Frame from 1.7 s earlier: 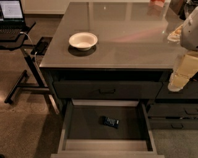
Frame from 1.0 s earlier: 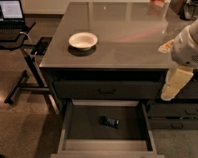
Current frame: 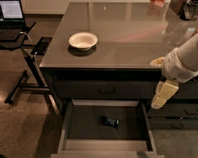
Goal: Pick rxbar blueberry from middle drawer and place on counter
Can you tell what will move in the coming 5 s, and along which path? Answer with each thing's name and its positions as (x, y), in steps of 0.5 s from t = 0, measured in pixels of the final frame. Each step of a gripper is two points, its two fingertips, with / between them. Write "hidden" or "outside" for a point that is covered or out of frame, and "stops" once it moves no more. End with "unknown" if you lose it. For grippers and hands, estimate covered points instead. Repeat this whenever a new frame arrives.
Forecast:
robot gripper with yellow fingers: (151, 64)/(154, 107) (149, 73)/(147, 113) (148, 83)/(140, 119) (146, 85)/(138, 122) (139, 92)/(132, 126) (132, 99)/(127, 131) (130, 100)/(124, 131) (127, 102)/(122, 133) (123, 106)/(118, 135) (119, 109)/(114, 137) (115, 111)/(110, 138)

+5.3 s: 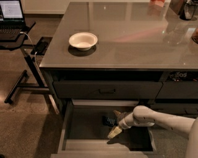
robot gripper with yellow fingers: (114, 111)/(109, 137) (114, 111)/(109, 137) (112, 114)/(108, 135) (110, 117)/(108, 129) (110, 119)/(108, 128) (110, 121)/(108, 127) (111, 123)/(110, 125) (112, 121)/(112, 123) (114, 119)/(114, 121) (116, 116)/(115, 122) (119, 111)/(115, 130)

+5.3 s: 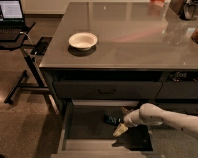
blue rxbar blueberry snack bar: (113, 120) (113, 120) (113, 120) (113, 120) (113, 120) (113, 120) (113, 120) (113, 120) (113, 120) (114, 119) (117, 118)
robot gripper with yellow fingers: (122, 107)/(114, 135) (120, 109)/(113, 136) (117, 110)/(111, 137) (116, 111)/(109, 136) (114, 112)/(108, 134) (113, 113)/(108, 131) (112, 114)/(108, 127) (111, 115)/(108, 125) (111, 115)/(109, 124) (112, 115)/(110, 123) (114, 113)/(112, 123)

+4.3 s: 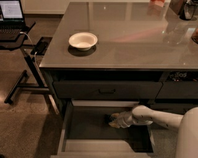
blue rxbar blueberry snack bar: (113, 120) (116, 118) (118, 114) (121, 108) (123, 101) (128, 90) (132, 78) (134, 67) (132, 62) (129, 49) (125, 41)
robot gripper with yellow fingers: (111, 115)/(109, 124) (114, 114)/(111, 123) (116, 109)/(114, 119) (119, 103)/(116, 114) (121, 95)/(118, 106) (125, 83)/(123, 97) (129, 70)/(127, 85) (130, 59)/(128, 75) (128, 54)/(127, 70) (126, 42)/(125, 56) (123, 35)/(121, 48)

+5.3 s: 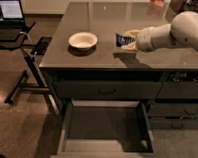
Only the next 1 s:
blue rxbar blueberry snack bar: (126, 40) (124, 44) (119, 53)
robot gripper with yellow fingers: (123, 34)/(122, 47) (123, 36)/(121, 49) (122, 39)/(120, 54)

